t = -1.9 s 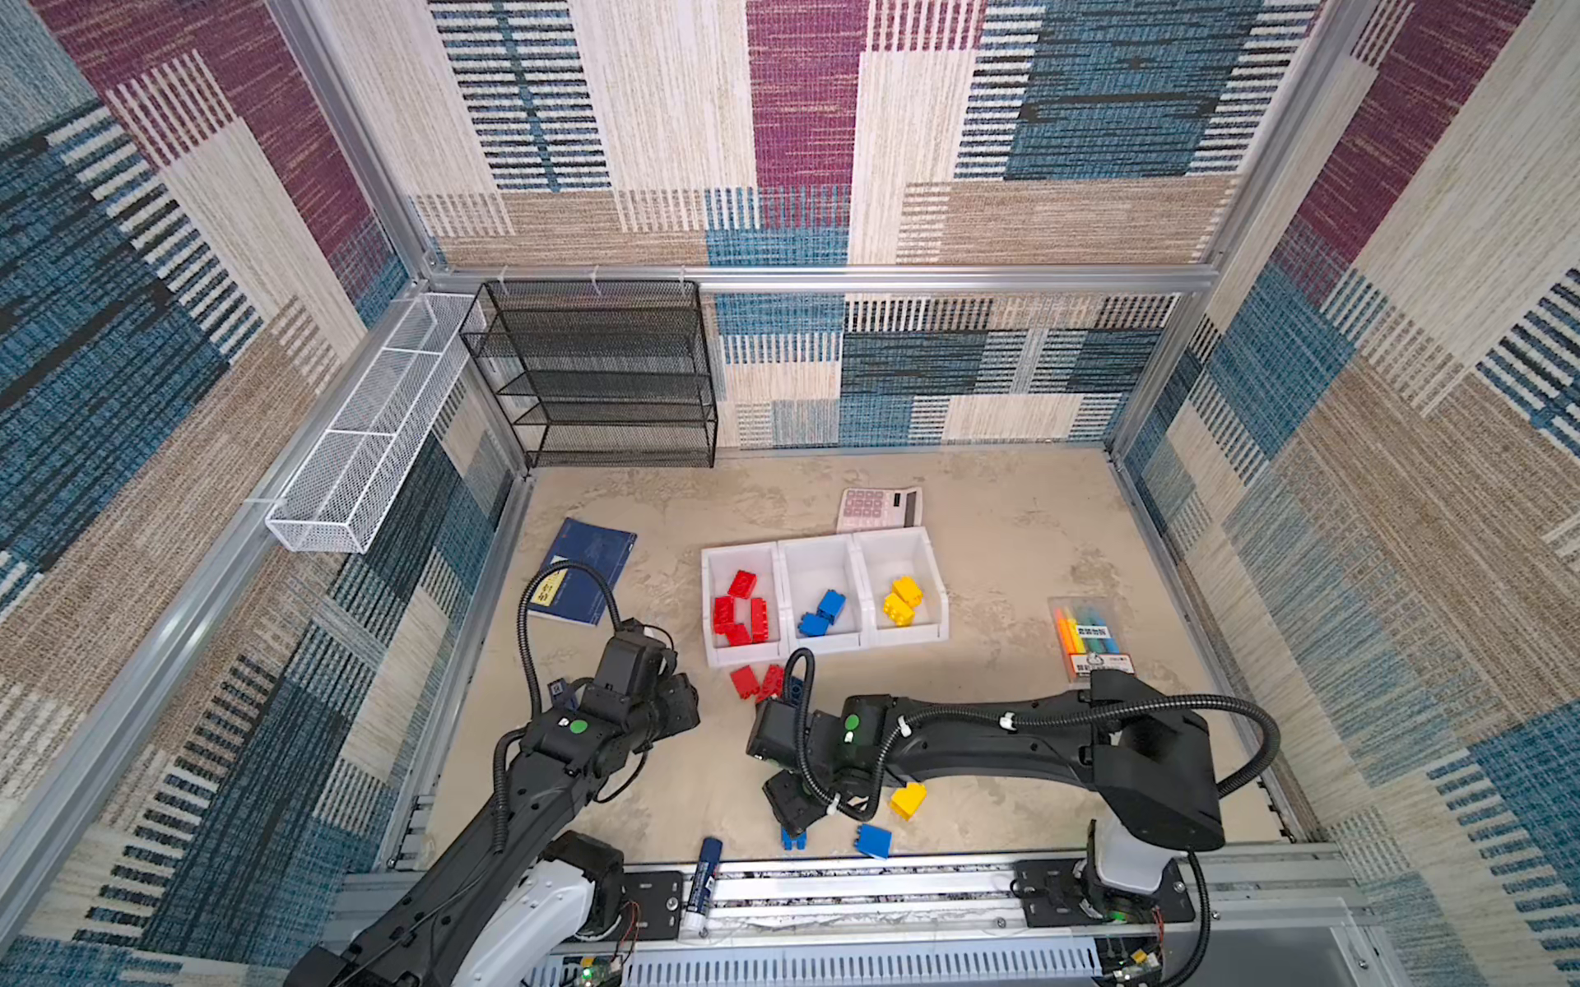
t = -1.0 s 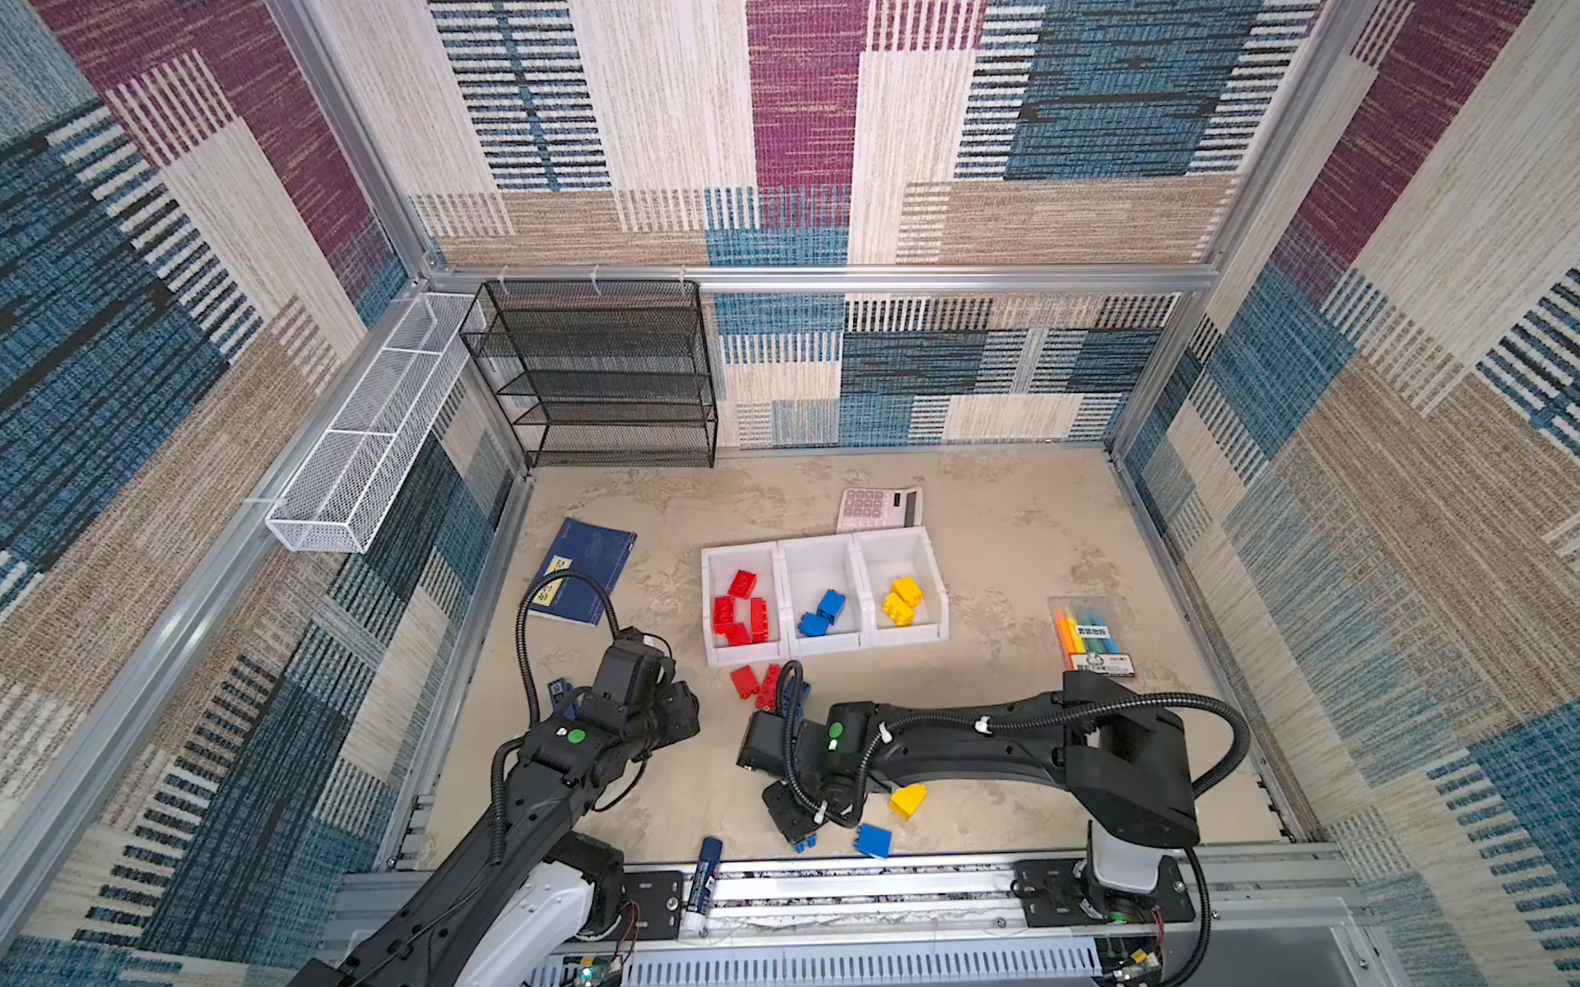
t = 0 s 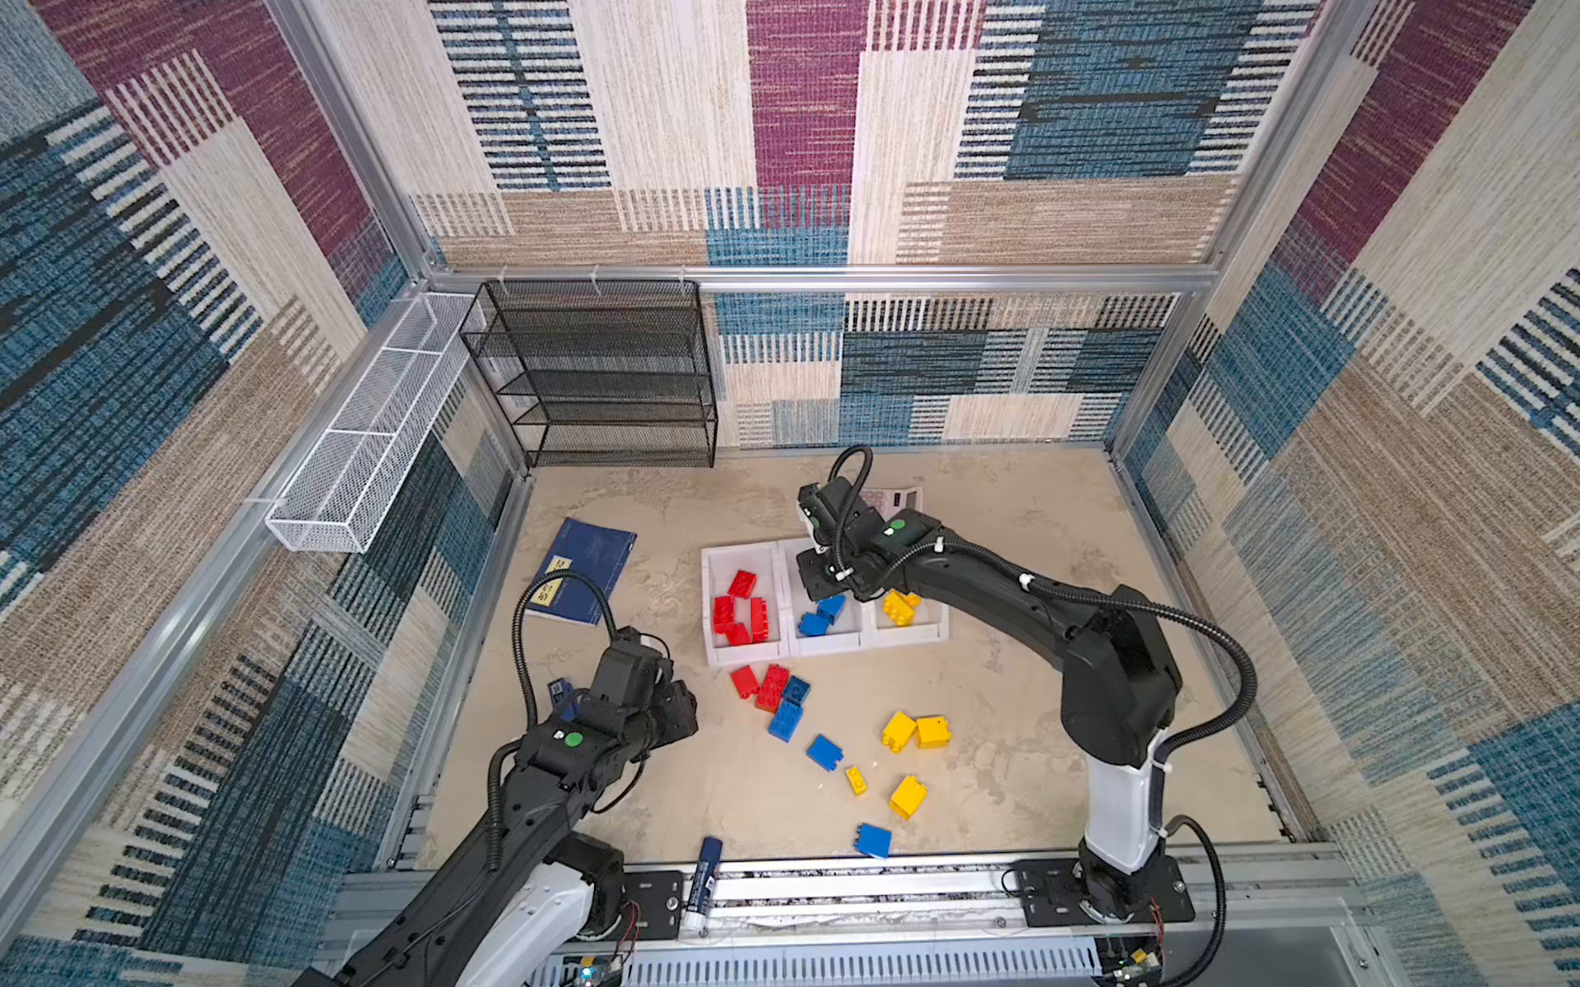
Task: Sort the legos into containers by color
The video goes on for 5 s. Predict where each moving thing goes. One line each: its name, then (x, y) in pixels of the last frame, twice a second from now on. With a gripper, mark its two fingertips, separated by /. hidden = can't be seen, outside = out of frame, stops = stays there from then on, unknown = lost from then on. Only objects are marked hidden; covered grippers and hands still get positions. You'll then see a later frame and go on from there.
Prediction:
long blue lego brick: (785, 721) (785, 721) (785, 721) (785, 721) hidden hidden hidden hidden (807, 612) stops
robot's left gripper: (660, 714)/(694, 702) (665, 716)/(698, 703) (687, 711)/(720, 703) (749, 712)/(779, 714) (768, 719)/(797, 725) (781, 722)/(808, 731) (794, 720)/(813, 728) (835, 618)/(854, 624) (812, 597)/(835, 603) (802, 594)/(829, 601) (740, 635)/(772, 640)
robot's right gripper: (803, 579)/(822, 572) (793, 559)/(826, 548) (821, 581)/(859, 570) (870, 615)/(911, 610) (890, 616)/(932, 614) (890, 618)/(933, 615) (893, 618)/(936, 617) (903, 612)/(946, 611) (908, 611)/(953, 611) (908, 618)/(953, 617) (926, 695)/(970, 696)

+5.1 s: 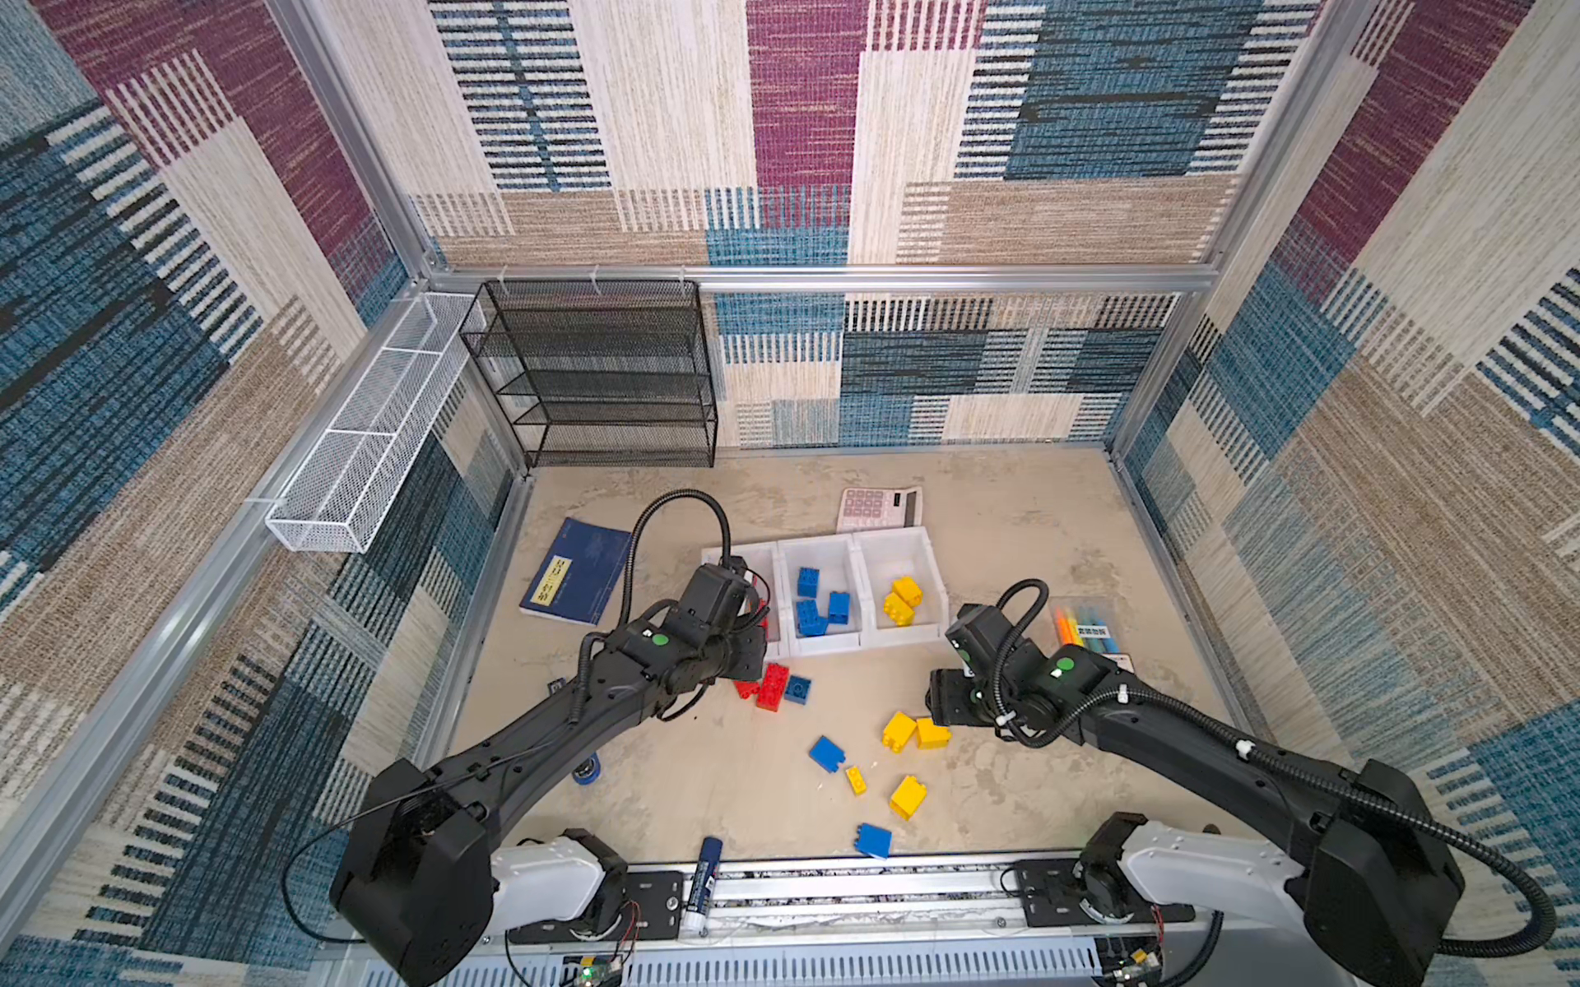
yellow lego brick: (933, 730) hidden hidden hidden hidden hidden hidden (886, 614) stops
robot's left gripper: (733, 644)/(765, 648) (725, 653)/(757, 654) (724, 657)/(756, 657) (732, 648)/(764, 648) (726, 651)/(758, 651) (723, 651)/(755, 651) (720, 661)/(753, 662) (733, 678)/(767, 679) (784, 679)/(815, 687) (786, 686)/(816, 695) (796, 688)/(823, 697)
robot's right gripper: (927, 703)/(970, 704) (923, 751)/(966, 748) (912, 747)/(955, 740) (916, 740)/(946, 735) (916, 697)/(945, 694) (890, 601)/(916, 597) (876, 603)/(916, 597) (894, 617)/(936, 613) (908, 634)/(951, 634) stops

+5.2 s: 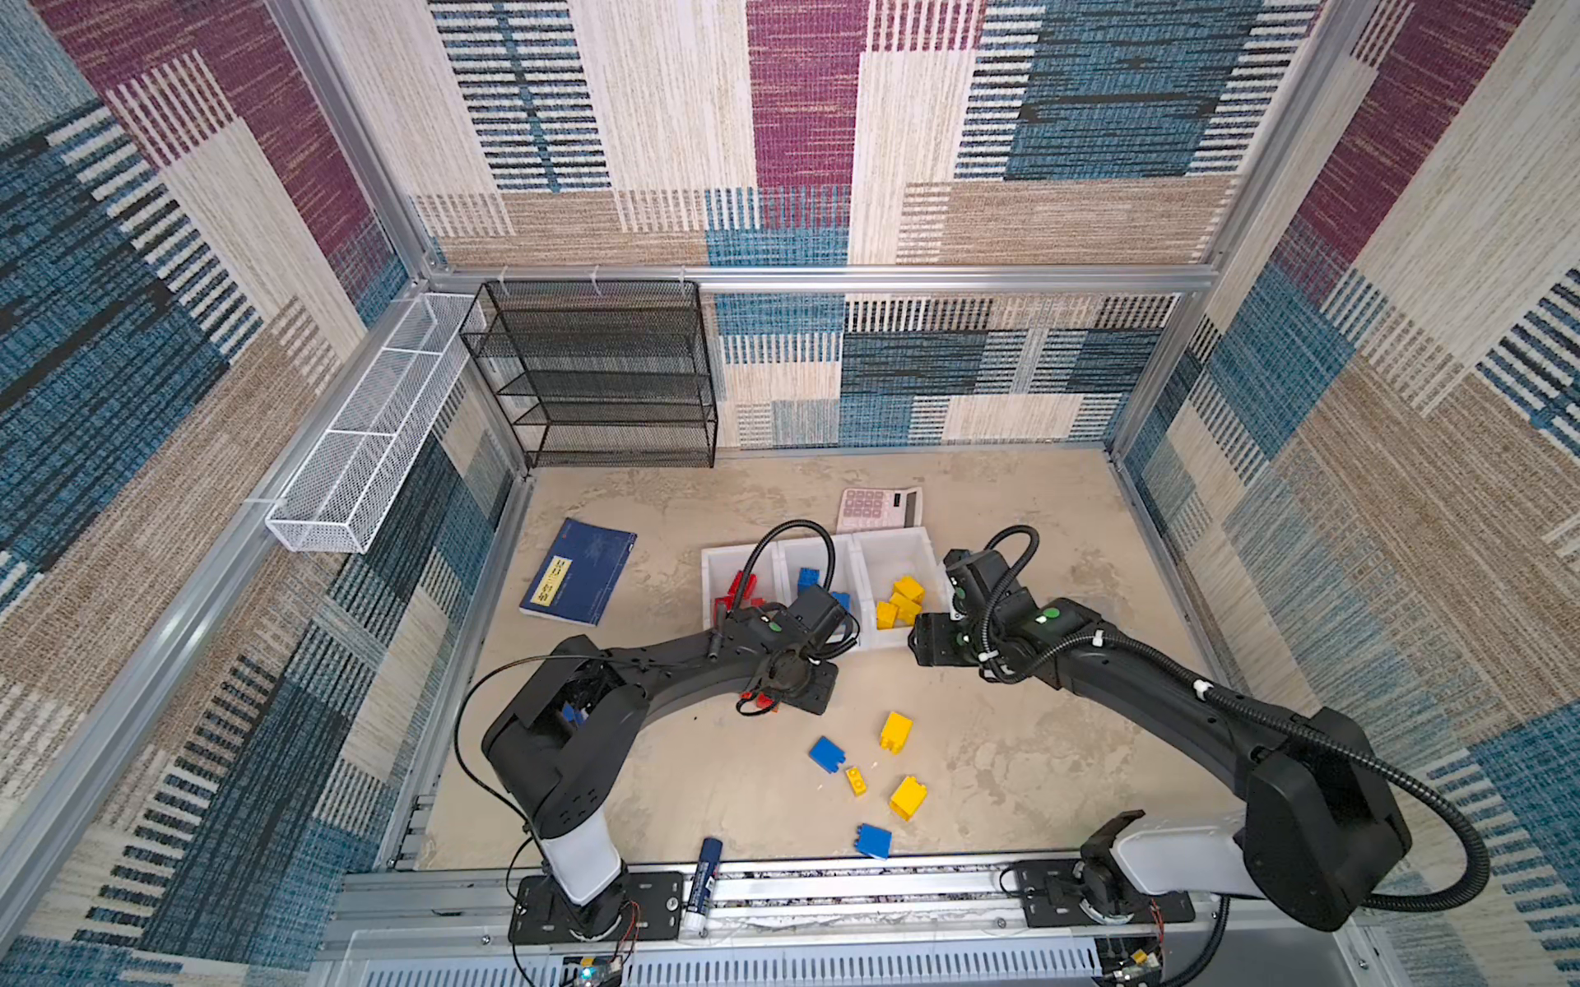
robot's left gripper: (800, 689)/(825, 698) (814, 680)/(832, 687) (822, 598)/(840, 606) (811, 598)/(839, 610) (779, 629)/(808, 641) (751, 679)/(781, 687) (761, 689)/(790, 698) (770, 696)/(791, 703) (781, 691)/(800, 698) (776, 624)/(796, 628) (740, 592)/(768, 594)

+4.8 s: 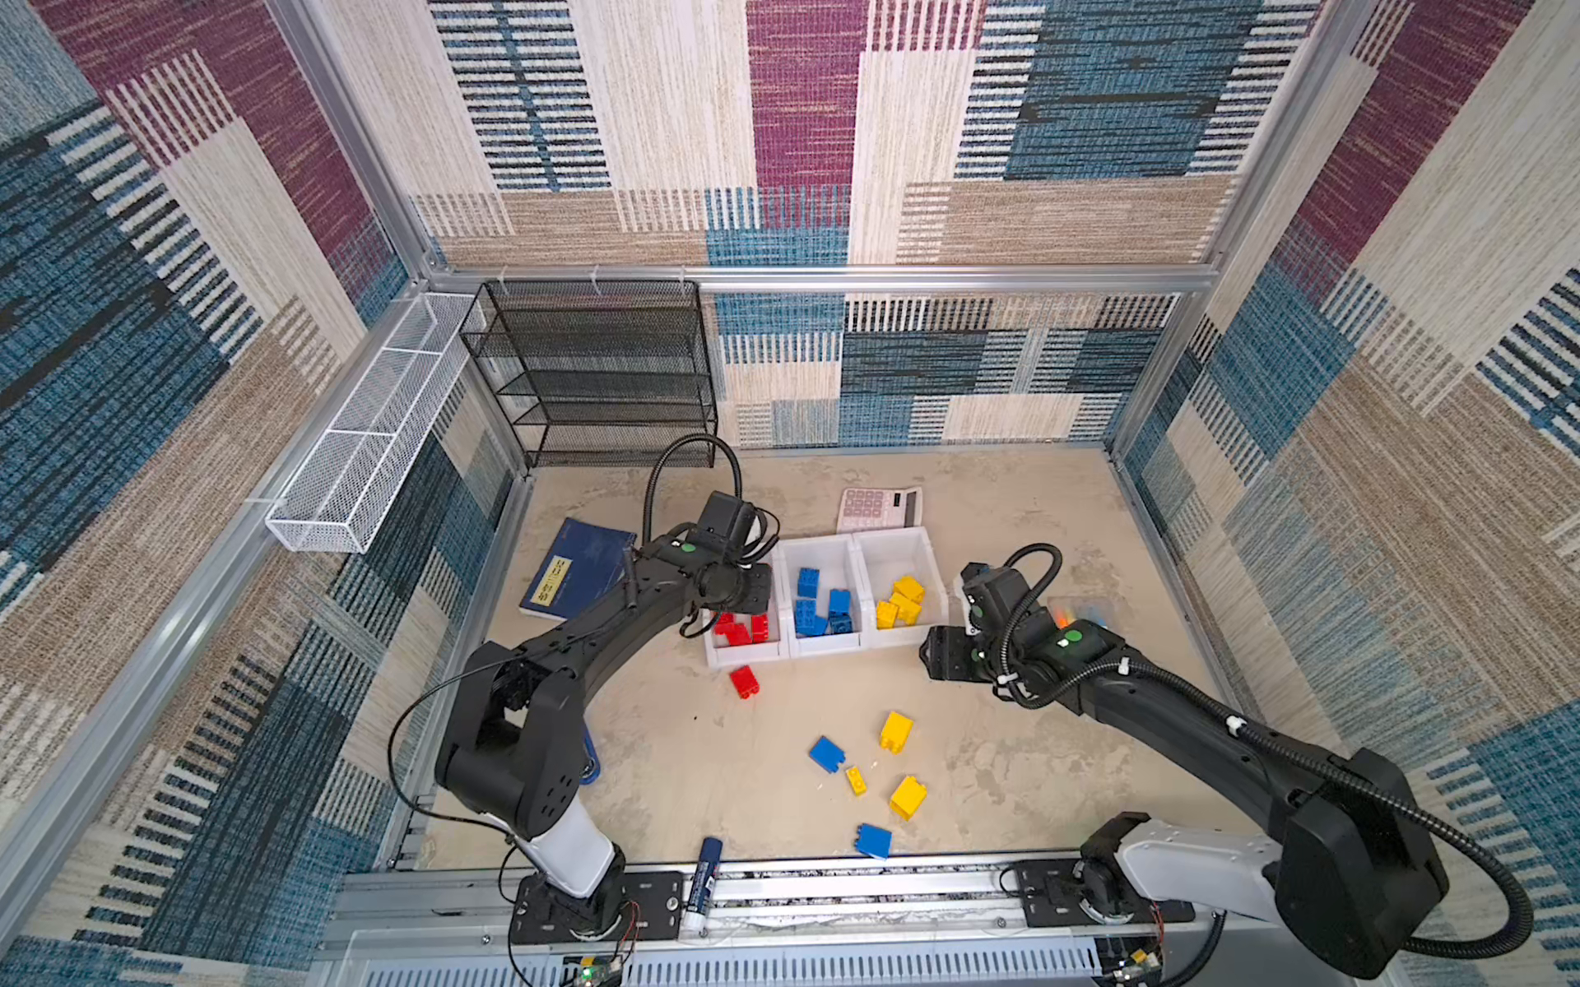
yellow lego brick: (896, 730) (896, 730) (896, 730) (896, 730) hidden hidden hidden (876, 570) stops
robot's left gripper: (746, 594)/(766, 595) (732, 591)/(764, 594) (718, 615)/(751, 618) (710, 631)/(743, 632) (708, 639)/(741, 640) (707, 639)/(740, 640) (705, 659)/(739, 658) (705, 678)/(738, 675) (718, 692)/(751, 688) (730, 693)/(763, 688) (734, 688)/(763, 684)
robot's right gripper: (922, 653)/(965, 656) (927, 655)/(971, 659) (912, 688)/(954, 686) (881, 728)/(925, 723) (891, 731)/(930, 729) (893, 717)/(915, 716) (898, 598)/(919, 597) (882, 572)/(923, 569) (893, 589)/(936, 588) (905, 607)/(949, 607) (906, 611)/(950, 612)

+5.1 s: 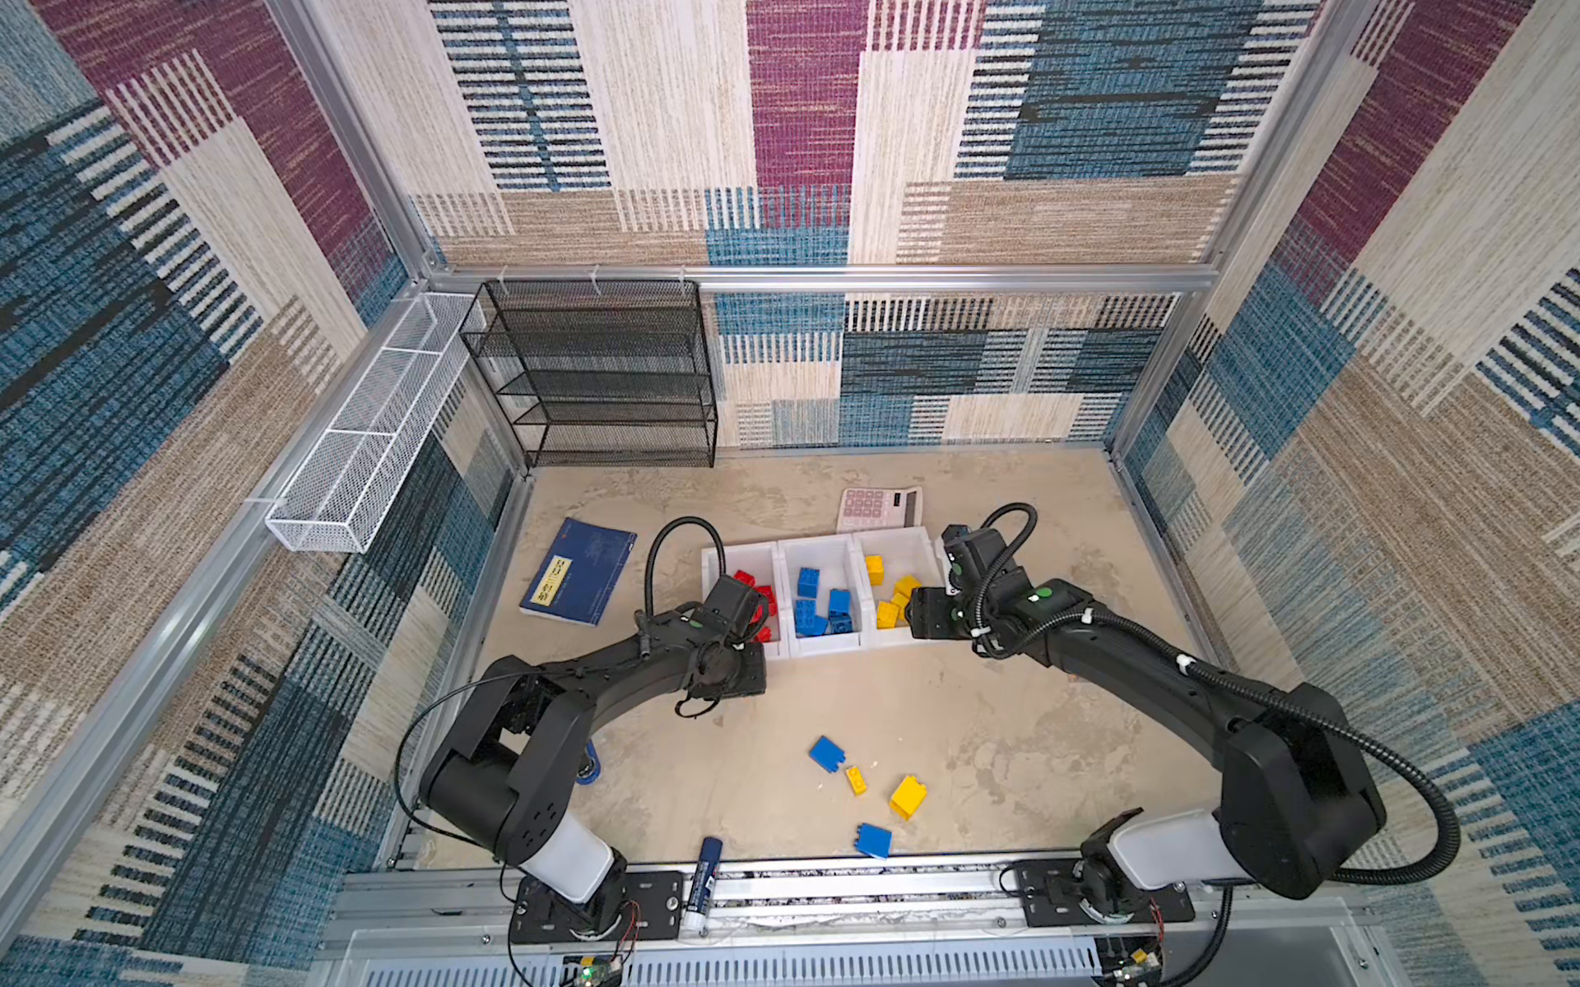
blue lego brick: (827, 753) (827, 753) (827, 753) (827, 753) (827, 753) (827, 753) hidden hidden hidden hidden (825, 597)
robot's left gripper: (737, 686)/(763, 682) (741, 696)/(760, 694) (751, 644)/(771, 642) (734, 602)/(767, 598) (692, 629)/(726, 622) (669, 651)/(702, 641) (671, 656)/(703, 644) (672, 658)/(705, 646) (674, 665)/(705, 653) (676, 669)/(707, 656) (693, 675)/(724, 664)
robot's right gripper: (907, 612)/(950, 613) (907, 616)/(951, 617) (909, 615)/(952, 617) (907, 636)/(949, 636) (871, 692)/(912, 684) (814, 754)/(850, 731) (810, 767)/(836, 747) (821, 744)/(839, 730) (813, 608)/(832, 599) (800, 599)/(838, 581) (822, 610)/(862, 594)

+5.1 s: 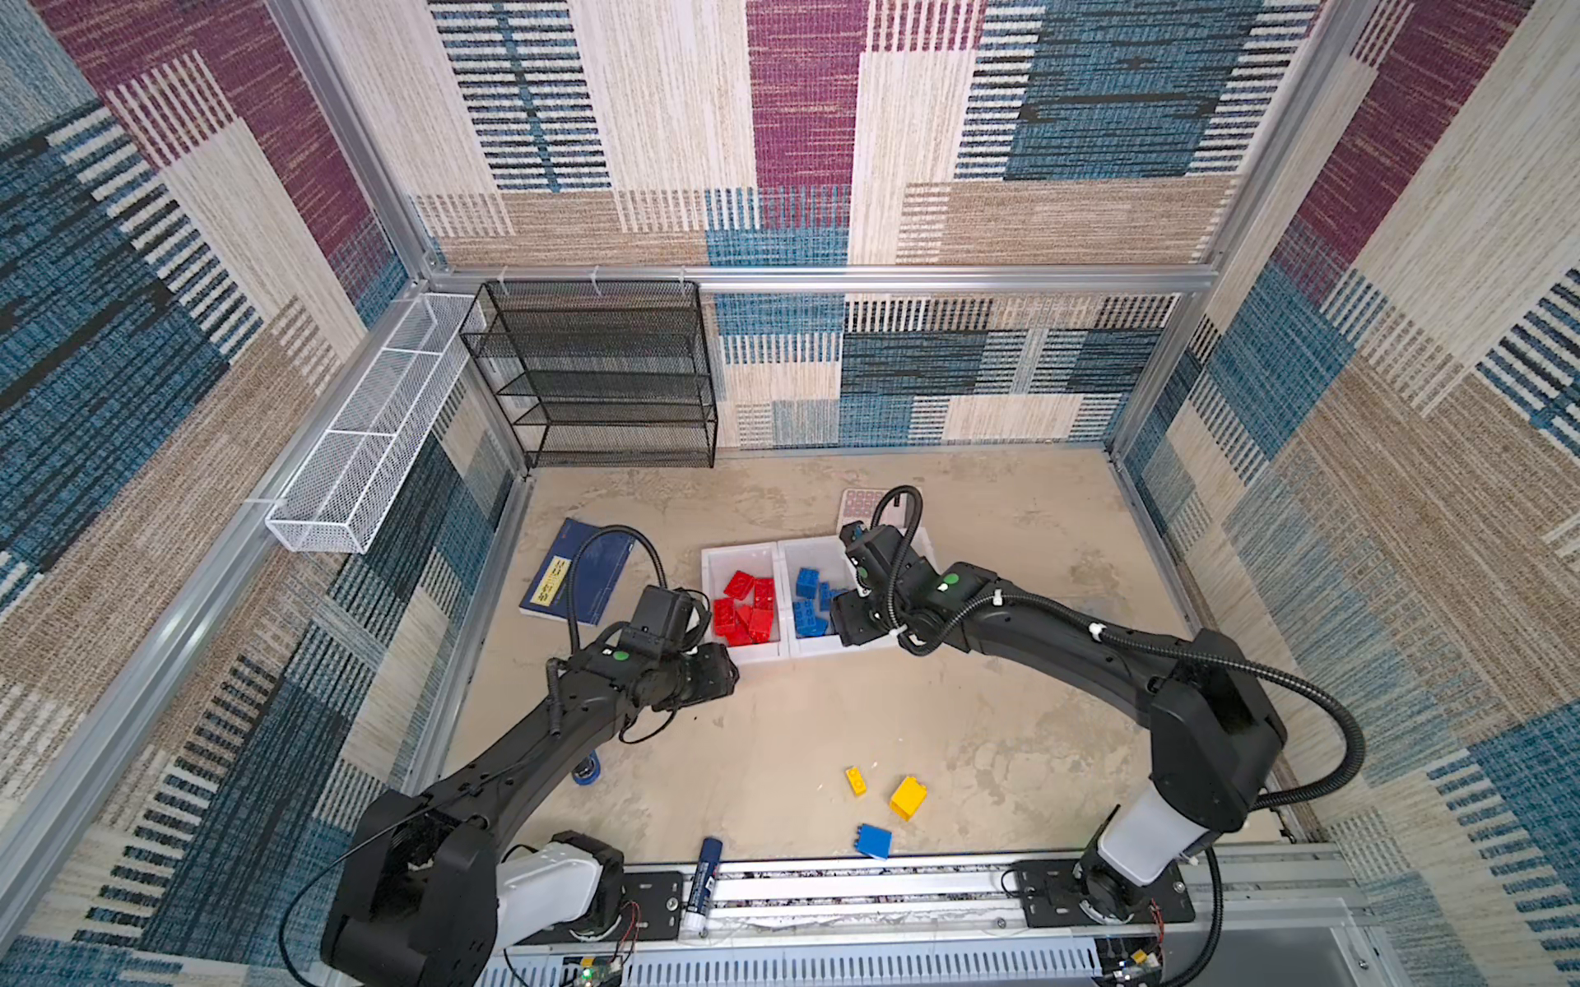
narrow yellow lego brick: (854, 780) (854, 780) (854, 780) hidden hidden hidden (889, 592) stops
robot's left gripper: (706, 684)/(738, 675) (800, 728)/(832, 731) (832, 773)/(864, 781) (847, 785)/(871, 793) (860, 770)/(870, 774) (887, 604)/(897, 606) (882, 568)/(904, 572) (834, 578)/(857, 580) (761, 641)/(787, 640) (746, 650)/(771, 648) (745, 656)/(770, 654)
robot's right gripper: (833, 616)/(874, 601) (906, 617)/(951, 614) (928, 630)/(974, 630) (931, 639)/(976, 637) (935, 638)/(980, 637) (944, 640)/(989, 641) (946, 646)/(991, 648) (943, 656)/(985, 659) (909, 721)/(950, 721) (892, 783)/(936, 778) (891, 800)/(935, 797)

